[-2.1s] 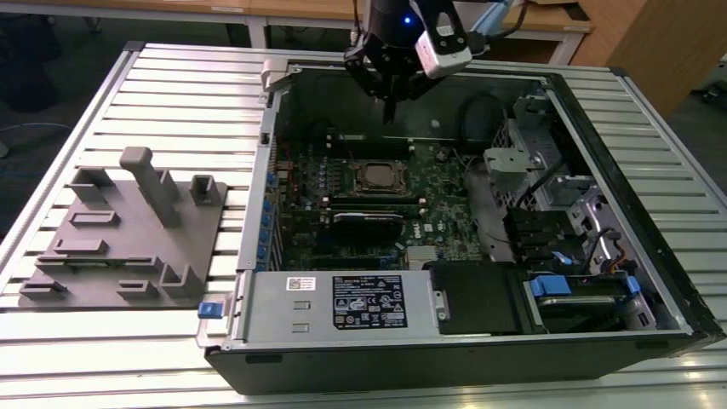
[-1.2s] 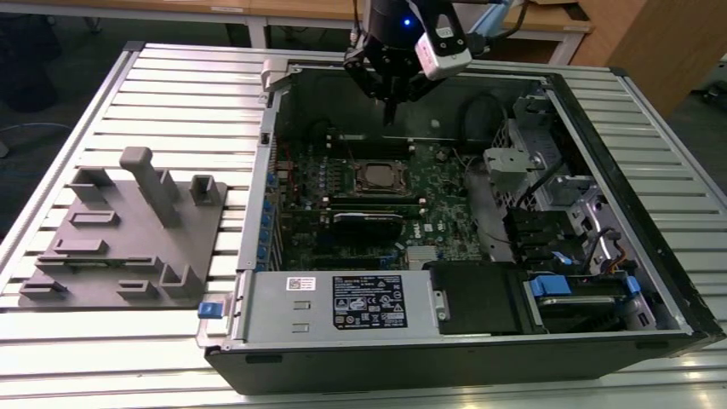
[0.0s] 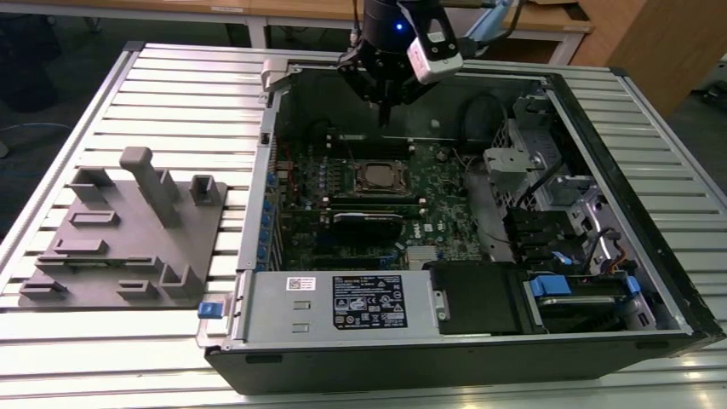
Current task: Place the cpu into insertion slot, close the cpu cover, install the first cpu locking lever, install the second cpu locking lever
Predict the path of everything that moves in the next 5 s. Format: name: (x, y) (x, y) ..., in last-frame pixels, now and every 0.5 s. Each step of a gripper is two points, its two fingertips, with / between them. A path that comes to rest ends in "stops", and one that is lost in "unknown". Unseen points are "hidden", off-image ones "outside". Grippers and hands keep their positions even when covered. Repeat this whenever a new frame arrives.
gripper: (382, 125)/(382, 125) (381, 126)/(381, 126) (377, 126)/(377, 126) (374, 127)/(373, 127) (371, 127)/(371, 127) (370, 128)/(370, 128) (367, 129)/(367, 129) stops

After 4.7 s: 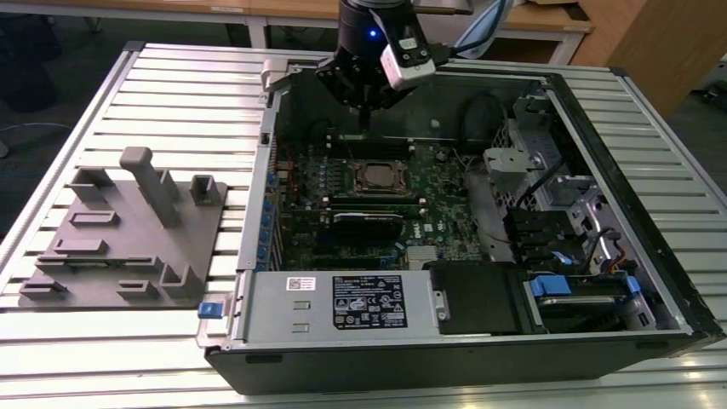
gripper: (363, 129)/(363, 129) (362, 130)/(362, 130) (361, 130)/(360, 130) (360, 130)/(360, 130) (359, 131)/(358, 131) (358, 131)/(357, 131) (357, 131)/(357, 131) (355, 132)/(354, 132) (352, 132)/(352, 132) stops

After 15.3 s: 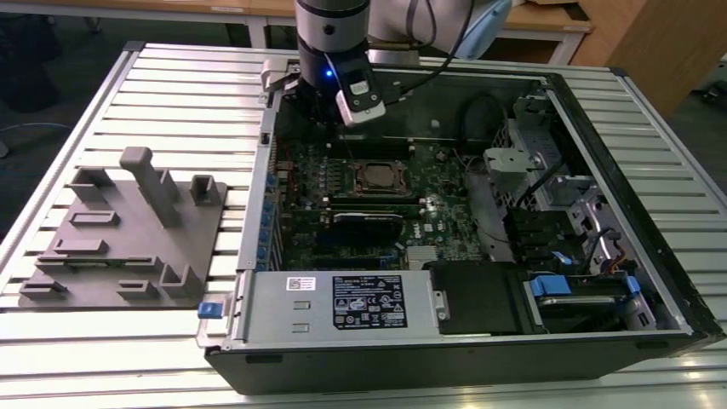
metal cpu locking lever: (348, 149) (348, 149) (348, 149) (348, 149) (348, 149) (348, 149) (348, 149) (349, 147) (353, 146) (359, 145) (370, 150)
gripper: (332, 139)/(331, 139) (332, 138)/(331, 138) (332, 135)/(331, 135) (332, 136)/(331, 136) (332, 135)/(331, 135) (332, 134)/(331, 134) (333, 134)/(333, 134) (336, 135)/(335, 135) (342, 135)/(342, 135) (352, 135)/(352, 135) (360, 136)/(360, 136)

